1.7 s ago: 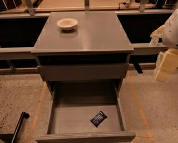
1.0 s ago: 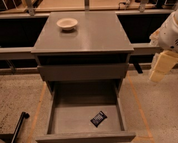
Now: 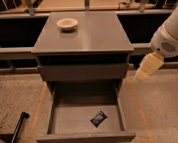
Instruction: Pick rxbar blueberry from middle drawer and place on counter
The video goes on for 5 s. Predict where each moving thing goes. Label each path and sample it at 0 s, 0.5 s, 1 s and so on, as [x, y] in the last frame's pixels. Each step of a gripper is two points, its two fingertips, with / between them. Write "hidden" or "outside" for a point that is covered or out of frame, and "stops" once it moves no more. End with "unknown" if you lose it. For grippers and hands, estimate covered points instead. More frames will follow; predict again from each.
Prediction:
robot gripper with yellow fingers: [137, 81]/[139, 74] [120, 86]/[126, 81] [112, 88]/[121, 84] [108, 89]/[120, 86] [103, 90]/[120, 87] [99, 89]/[121, 88] [94, 89]/[121, 89] [93, 91]/[121, 92] [91, 97]/[118, 99] [88, 102]/[115, 105] [87, 107]/[113, 111]

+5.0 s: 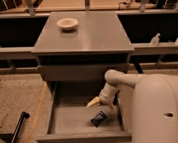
dark blue rxbar snack bar: [99, 119] [99, 119] [99, 119] [99, 119] [99, 119] [99, 119] [95, 119] [92, 119] [92, 119] [92, 120] [93, 120]
robot gripper with yellow fingers: [87, 107]/[113, 111] [87, 109]/[112, 116] [86, 111]/[111, 119] [86, 112]/[111, 120] [85, 113]/[111, 121] [89, 117]/[110, 122] [92, 119]/[103, 121] [93, 119]/[96, 120] [93, 119]/[96, 120] [94, 120]/[96, 121] [93, 117]/[96, 118]

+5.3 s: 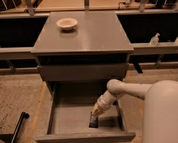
robot gripper with yellow fingers: [93, 115]/[95, 116] [91, 113]/[94, 115] [90, 113]/[93, 114] [85, 112]/[96, 116] [78, 108]/[102, 116] [78, 110]/[103, 118] [78, 113]/[103, 121] [80, 116]/[105, 122] [83, 119]/[105, 123] [87, 121]/[104, 123] [89, 121]/[102, 123]

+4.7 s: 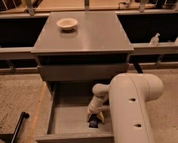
dark blue rxbar snack bar: [94, 120] [95, 120] [95, 120] [93, 119] [93, 117] [94, 114] [98, 109] [104, 101] [109, 84] [109, 69] [110, 65]
robot gripper with yellow fingers: [88, 121]/[103, 123] [90, 121]/[101, 123] [90, 120]/[100, 123] [89, 120]/[98, 122] [90, 117]/[98, 120] [91, 115]/[98, 118] [96, 111]/[102, 114] [101, 103]/[108, 106] [105, 87]/[113, 89] [105, 72]/[114, 74] [105, 67]/[114, 69]

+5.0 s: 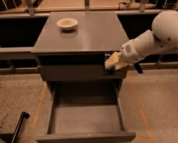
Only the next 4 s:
dark blue rxbar snack bar: [110, 65] [105, 61] [102, 52] [97, 39] [83, 27] [83, 23] [81, 29] [79, 38] [78, 44]
robot gripper with yellow fingers: [105, 67]/[114, 69] [102, 63]/[110, 66] [99, 55]/[107, 58] [94, 43]/[102, 45] [80, 30]/[88, 32] [79, 27]/[87, 28] [77, 26]/[87, 27] [73, 25]/[88, 26] [70, 24]/[89, 26]

